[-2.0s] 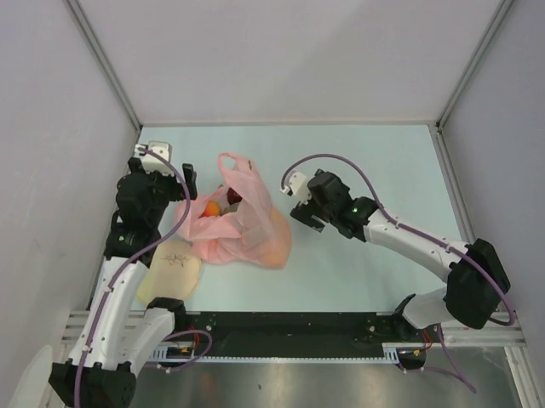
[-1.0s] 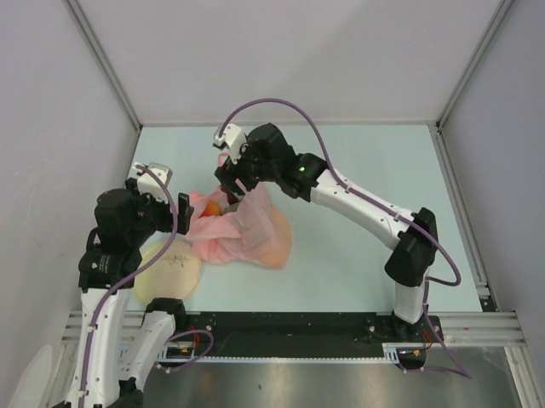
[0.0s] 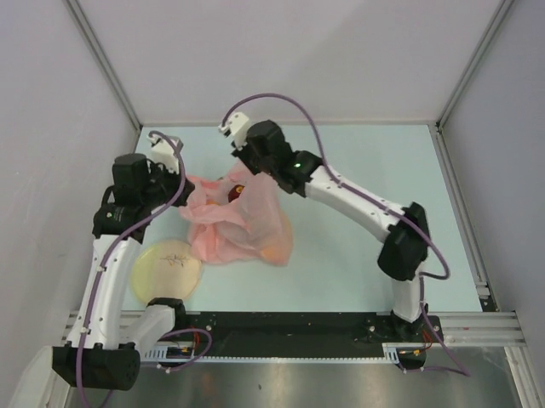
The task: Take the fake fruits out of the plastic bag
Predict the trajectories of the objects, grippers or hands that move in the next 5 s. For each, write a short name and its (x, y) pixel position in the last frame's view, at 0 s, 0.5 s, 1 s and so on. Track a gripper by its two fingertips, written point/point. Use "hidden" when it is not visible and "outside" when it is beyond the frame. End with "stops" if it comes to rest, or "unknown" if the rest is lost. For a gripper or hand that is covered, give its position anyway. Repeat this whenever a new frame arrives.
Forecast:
pink plastic bag: (238, 217) (260, 164) (276, 128) stops
round cream and green plate: (166, 271) (166, 271) (166, 271) (166, 271) (166, 271) (166, 271) (166, 271) (166, 271) (183, 269) (206, 266) (208, 266)
green melon with stem: (238, 219) (258, 180) (271, 154) stops
robot's left gripper: (194, 186)/(194, 186) (220, 97)/(220, 97) (239, 102)/(239, 102) (206, 144)/(232, 152) (130, 207)/(160, 202) (132, 218)/(160, 210) (133, 212)/(159, 200) (132, 212)/(159, 200) (133, 210)/(160, 198) (154, 202)/(180, 195) (152, 183)/(178, 178)
robot's right gripper: (246, 154)/(246, 154) (313, 82)/(313, 82) (338, 103)/(338, 103) (328, 148)/(353, 137) (310, 177)/(330, 165) (257, 217)/(267, 206) (196, 243)/(198, 241) (193, 268)/(194, 266) (216, 260)/(216, 259) (274, 254)/(274, 254) (251, 255)/(251, 255)

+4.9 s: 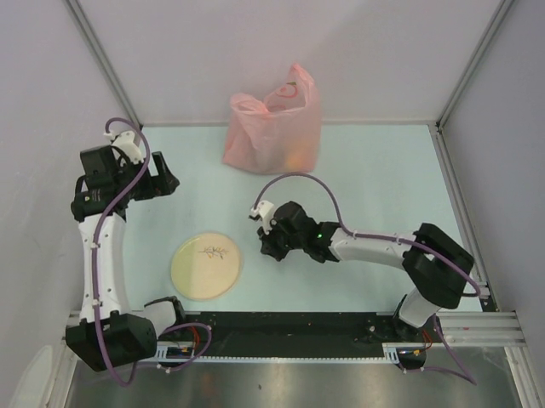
pink plastic bag: (272, 127) (272, 127) (272, 127) (272, 127) (272, 127) (272, 127) (272, 135) (269, 167) (269, 168) (271, 171) (271, 176)
round cream and green plate: (206, 266) (212, 266) (218, 266) (242, 263) (263, 261) (282, 258) stops
green melon with stem: (271, 154) (271, 154) (271, 154) (271, 154) (271, 154) (271, 154) (270, 156) (268, 175) (266, 178) stops
yellow pear: (295, 160) (295, 160) (295, 160) (295, 160) (295, 160) (295, 160) (295, 161) (294, 172) (294, 176) hidden (290, 178)
robot's left gripper: (150, 186)/(177, 181) (158, 187)/(183, 181) (159, 187)/(185, 181) (178, 189)/(202, 185) (201, 133)/(226, 136) (226, 95)/(251, 96) (240, 103)/(240, 103) (223, 169)/(223, 169) (223, 183)/(223, 183) (218, 179)/(218, 179) (212, 189)/(226, 190)
robot's right gripper: (262, 250)/(262, 250) (228, 264)/(228, 264) (247, 260)/(247, 260) (309, 244)/(309, 244) (304, 211)/(316, 210) (295, 95)/(321, 91) (308, 95)/(310, 94) (310, 163)/(330, 156) (270, 156)/(290, 142) (279, 180)/(283, 178) (289, 173)/(295, 170)

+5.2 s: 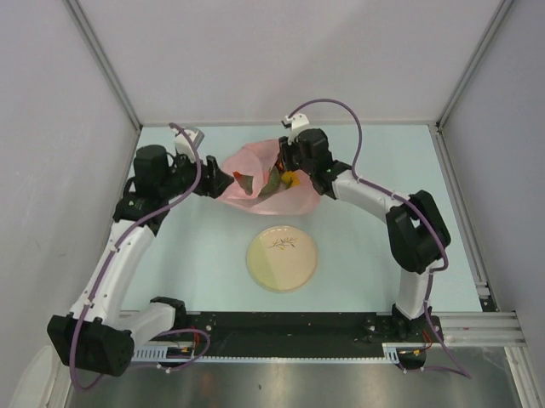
pink plastic bag: (270, 177) (272, 173) (273, 173) (273, 174) (271, 172) (272, 168) (272, 167) (272, 165) stops
robot's left gripper: (214, 171)/(233, 178) (248, 164)/(259, 187) (221, 147)/(240, 169) (228, 155)/(245, 173) (237, 138)/(237, 138) (246, 127)/(246, 127) (249, 128)/(249, 128) (251, 128)/(251, 128) (251, 127)/(251, 127) (251, 131)/(251, 131) (251, 132)/(251, 132)
robot's right gripper: (279, 156)/(286, 153) (267, 131)/(273, 128) (266, 131)/(273, 129) (266, 133)/(273, 130) (265, 148)/(272, 146) (272, 145)/(278, 145) (272, 145)/(281, 146) (276, 142)/(285, 143) (277, 151)/(287, 152) (279, 139)/(288, 140) (276, 141)/(284, 142)

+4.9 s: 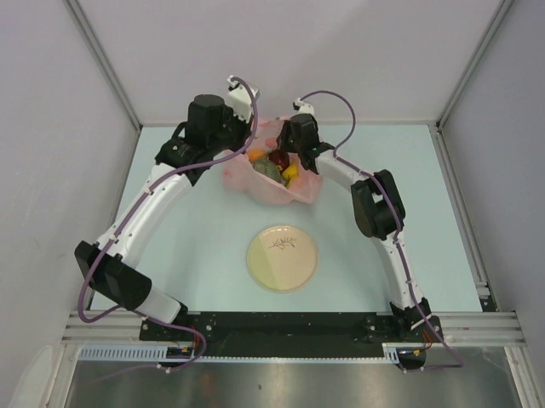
pink plastic bag: (273, 161) (273, 162) (272, 159) (271, 152) (270, 150) (272, 154) (273, 156) (274, 158) (274, 158) (270, 161) (272, 165)
green melon with stem: (265, 175) (265, 175) (265, 175) (274, 148) (276, 155) (270, 232) (264, 256) (259, 257) (257, 256) (258, 244) (259, 242)
robot's left gripper: (251, 132)/(251, 132) (250, 131)/(250, 131) (247, 132)/(247, 132) (238, 117)/(238, 117) (238, 110)/(238, 110) (238, 116)/(238, 116) (233, 131)/(233, 131) (234, 134)/(234, 134) (235, 135)/(235, 135) (236, 142)/(236, 142) (236, 161)/(236, 161)
robot's right gripper: (279, 140)/(284, 140) (277, 145)/(280, 145) (276, 137)/(276, 137) (279, 99)/(279, 99) (276, 99)/(276, 99) (260, 203)/(260, 203) (244, 229)/(244, 229) (244, 231)/(244, 231) (243, 239)/(248, 222) (258, 190)/(270, 173) (278, 178)/(280, 177)

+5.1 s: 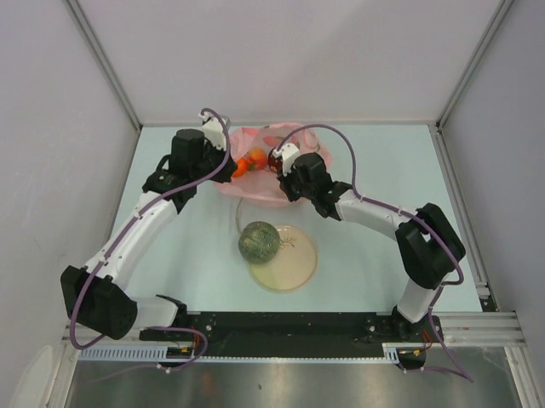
green melon with stem: (259, 242) (260, 241) (260, 241) (260, 241) (260, 241) (260, 241) (260, 241) (260, 241) (260, 241) (255, 249) (257, 253)
dark red apple: (278, 160) (278, 160) (278, 160) (277, 160) (277, 159) (278, 163) (277, 147) (276, 176) (290, 223) (287, 237) (285, 238)
robot's left gripper: (236, 166)/(236, 166) (236, 182)/(236, 182) (234, 184)/(234, 184) (235, 184)/(235, 184) (236, 182)/(236, 182) (236, 181)/(236, 181) (238, 177)/(238, 177) (240, 174)/(240, 174) stops
robot's right gripper: (281, 186)/(282, 185) (278, 175)/(285, 171) (263, 155)/(280, 149) (274, 156)/(296, 155) (268, 153)/(289, 153) (273, 156)/(286, 154) (275, 148)/(289, 144) (271, 169)/(283, 158) (291, 229)/(299, 215) (284, 241)/(292, 229) (281, 241)/(289, 228)

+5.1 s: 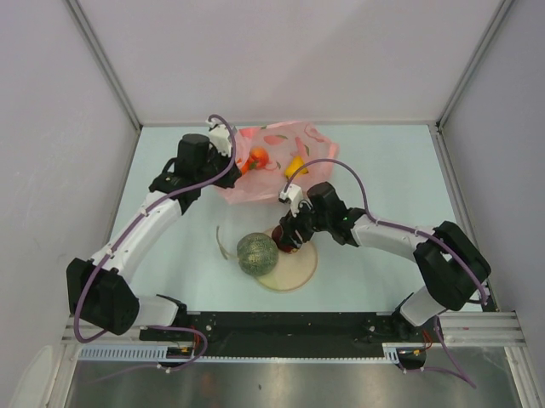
orange-red peach: (258, 157) (258, 157) (258, 158) (258, 158) (260, 158) (262, 157) (266, 159) (266, 154) (276, 181) (295, 225) (307, 248)
robot's left gripper: (241, 173)/(241, 173) (240, 176)/(240, 176) (237, 181)/(237, 181) (238, 182)/(238, 182) (238, 183)/(238, 183) (244, 192)/(244, 192) (246, 193)/(246, 193) (240, 175)/(240, 175) stops
robot's right gripper: (280, 241)/(288, 227) (284, 223)/(298, 203) (274, 176)/(287, 169) (276, 185)/(295, 177) (263, 165)/(285, 161) (254, 158)/(275, 158) (254, 162)/(269, 161) (259, 163)/(274, 159) (269, 184)/(282, 170) (302, 248)/(308, 227) (310, 264)/(316, 245)

